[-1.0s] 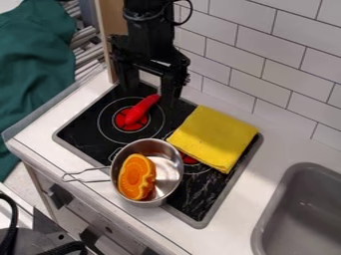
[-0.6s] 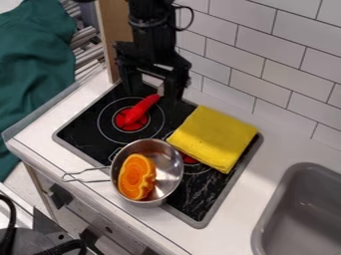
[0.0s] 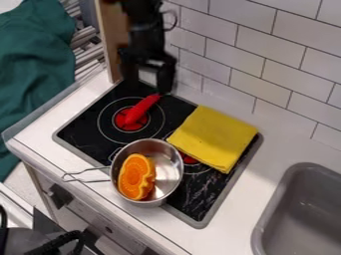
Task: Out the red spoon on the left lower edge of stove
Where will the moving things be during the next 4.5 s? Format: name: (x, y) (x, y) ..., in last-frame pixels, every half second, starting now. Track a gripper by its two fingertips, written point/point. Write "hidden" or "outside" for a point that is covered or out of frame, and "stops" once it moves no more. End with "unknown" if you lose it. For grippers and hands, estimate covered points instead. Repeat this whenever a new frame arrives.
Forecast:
red-handled metal spoon: (150, 101) (150, 101) (150, 101) (150, 102) (148, 86) (81, 97) (72, 112) (75, 119) (74, 118) (78, 119)
black robot gripper: (131, 87)/(163, 95) (126, 104)/(152, 114) (128, 107)/(148, 117) (129, 110)/(145, 120) (127, 96)/(143, 105) (57, 108)/(74, 118) (49, 127)/(63, 137) (52, 133)/(64, 143) (50, 130)/(64, 141) (45, 116)/(70, 131)

